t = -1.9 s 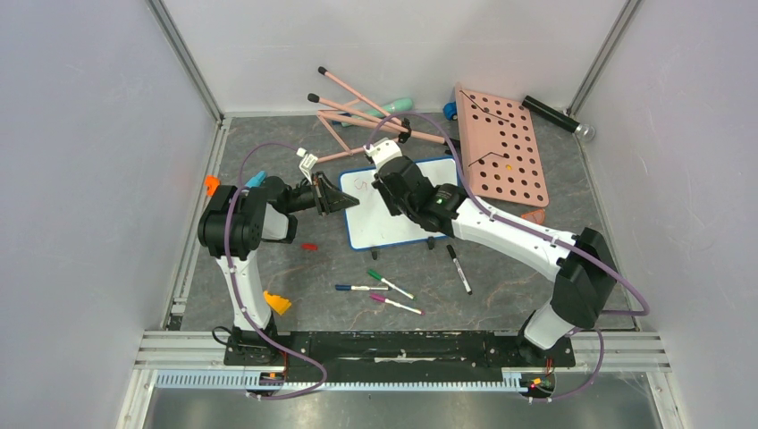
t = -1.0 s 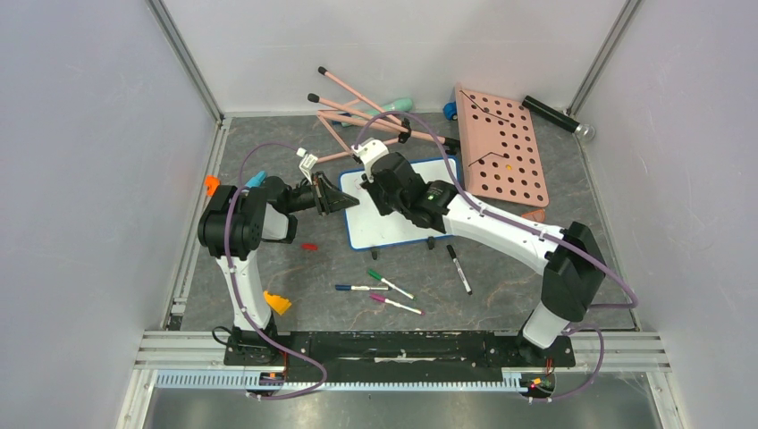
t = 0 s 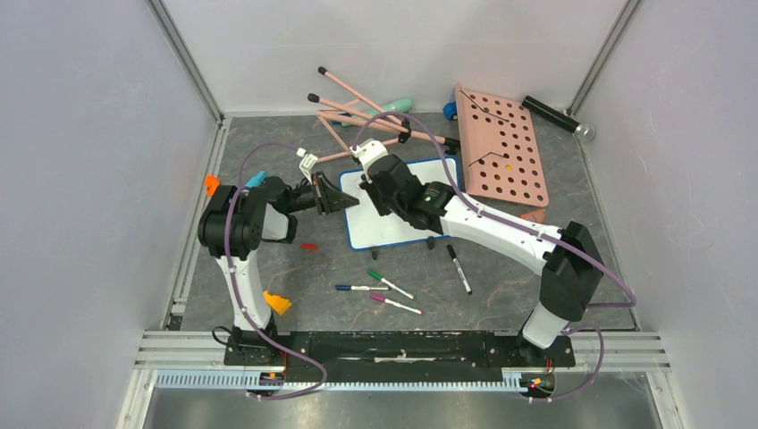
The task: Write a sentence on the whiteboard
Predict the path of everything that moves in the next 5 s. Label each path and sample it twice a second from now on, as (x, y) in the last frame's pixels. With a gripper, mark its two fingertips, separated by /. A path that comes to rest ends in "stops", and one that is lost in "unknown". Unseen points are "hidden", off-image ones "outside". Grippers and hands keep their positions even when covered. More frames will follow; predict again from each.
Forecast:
red marker: (361, 184) (363, 184) (364, 185) (366, 186) (369, 186) (379, 178) stops
robot's right gripper: (378, 194)/(380, 193) (380, 193)/(382, 192) (382, 193)/(384, 193) (383, 194)/(384, 193) (384, 197)/(386, 196) (388, 190)/(389, 189) (392, 188)/(393, 187) (393, 190)/(395, 189) (388, 186)/(390, 186) (390, 196)/(391, 195) (395, 195)/(397, 194)

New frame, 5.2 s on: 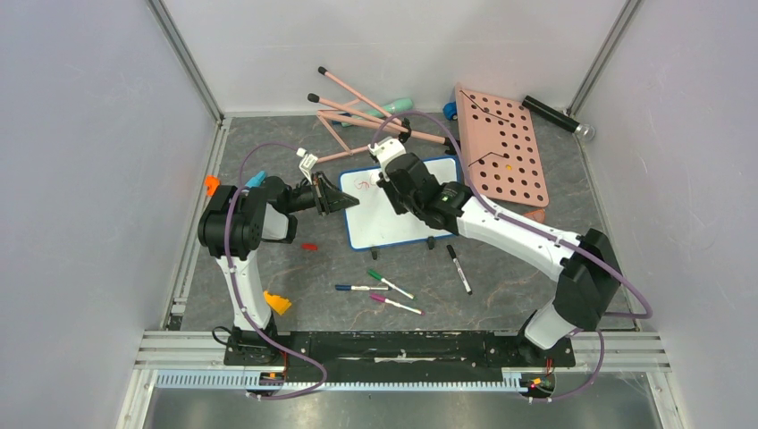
red marker: (378, 182) (375, 177) (375, 175) (379, 174) (387, 172) (385, 173) (387, 179) (390, 180) (392, 175) stops

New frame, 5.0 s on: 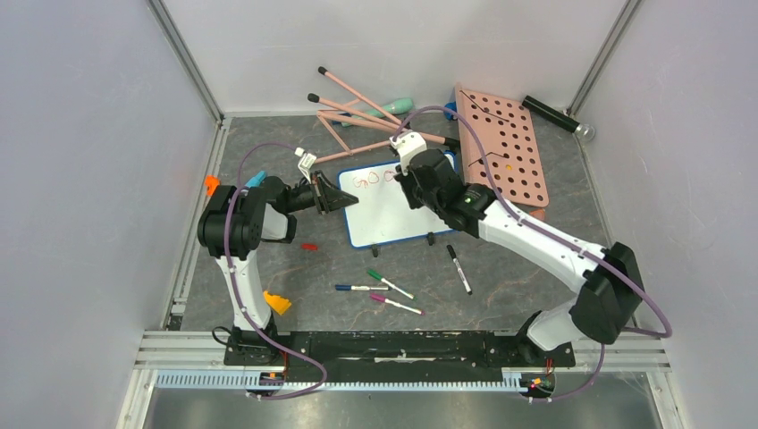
red marker: (396, 177) (410, 179) (411, 179) (410, 176) (408, 175) (404, 174) (405, 175) (407, 166) (407, 165) (411, 175) (426, 181)
robot's right gripper: (407, 185)/(408, 184) (420, 189)/(422, 188) (423, 188)/(424, 188) (422, 189)/(423, 188) (418, 187)/(420, 186) (413, 186)/(414, 185) (416, 189)/(417, 188) (418, 178)/(419, 177) (417, 177)/(419, 177) (420, 187)/(421, 186) (429, 189)/(430, 188)

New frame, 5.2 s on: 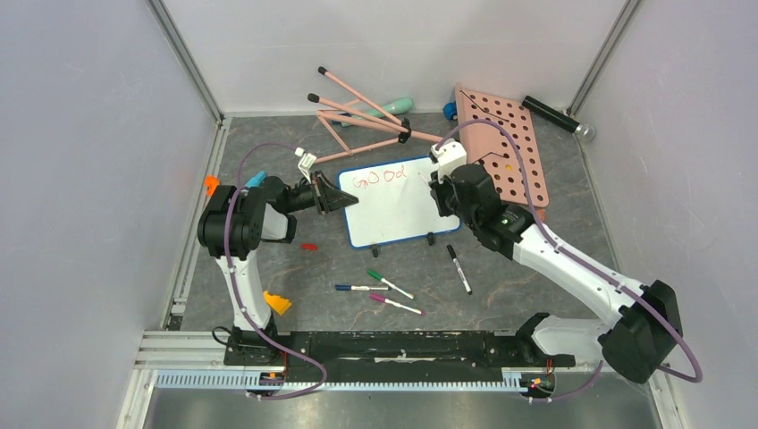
red marker: (430, 182) (433, 186) (424, 188) (400, 202) (385, 207) (382, 208) (380, 202) (379, 191) (378, 184) stops
robot's right gripper: (435, 190)/(436, 189) (442, 190)/(443, 190) (433, 187)/(434, 186) (401, 208)/(402, 207) (390, 207)/(391, 206) (386, 214)/(387, 213) (388, 207)/(389, 206) (391, 199)/(393, 198) stops

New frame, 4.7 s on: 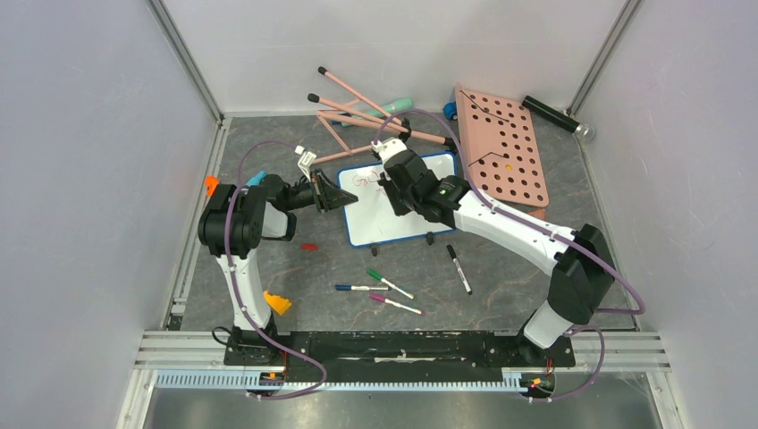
red marker: (379, 182) (378, 181) (376, 180) (378, 186) (382, 188) (383, 181) (384, 178) (387, 179) (390, 180) stops

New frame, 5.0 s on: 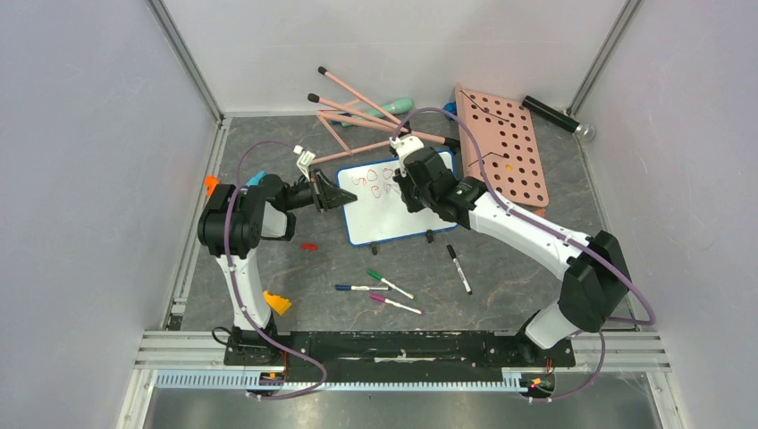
red marker: (394, 179) (397, 185) (402, 180) (402, 176) (402, 176) (404, 175) (407, 174) (408, 171) (406, 168) (405, 167) (407, 175)

